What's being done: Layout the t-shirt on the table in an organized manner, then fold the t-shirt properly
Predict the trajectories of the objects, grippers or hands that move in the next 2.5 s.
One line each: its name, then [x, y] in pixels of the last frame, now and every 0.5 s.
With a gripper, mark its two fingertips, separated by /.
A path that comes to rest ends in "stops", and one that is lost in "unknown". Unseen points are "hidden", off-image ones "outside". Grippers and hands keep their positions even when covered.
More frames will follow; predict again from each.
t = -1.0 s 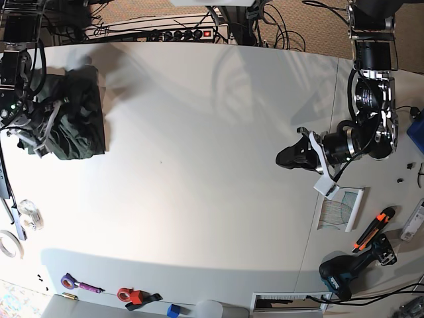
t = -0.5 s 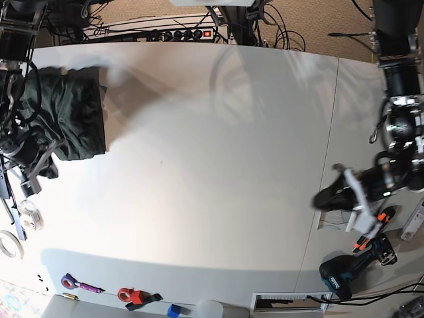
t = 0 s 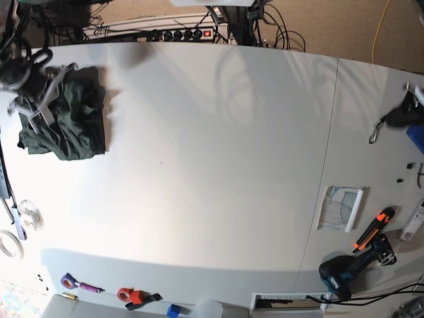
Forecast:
dark green t-shirt: [64, 114] [64, 115] [67, 116] [84, 110] [88, 108] [88, 108]
robot's left gripper: [390, 132]/[390, 132] [390, 95]/[390, 95] [390, 95]/[389, 95] [390, 95]/[389, 95] [389, 82]/[388, 82] outside
robot's right gripper: [67, 107]/[67, 107] [39, 111]/[39, 111] [91, 112]/[91, 112] [99, 121]/[98, 121] [140, 64]/[140, 64] outside

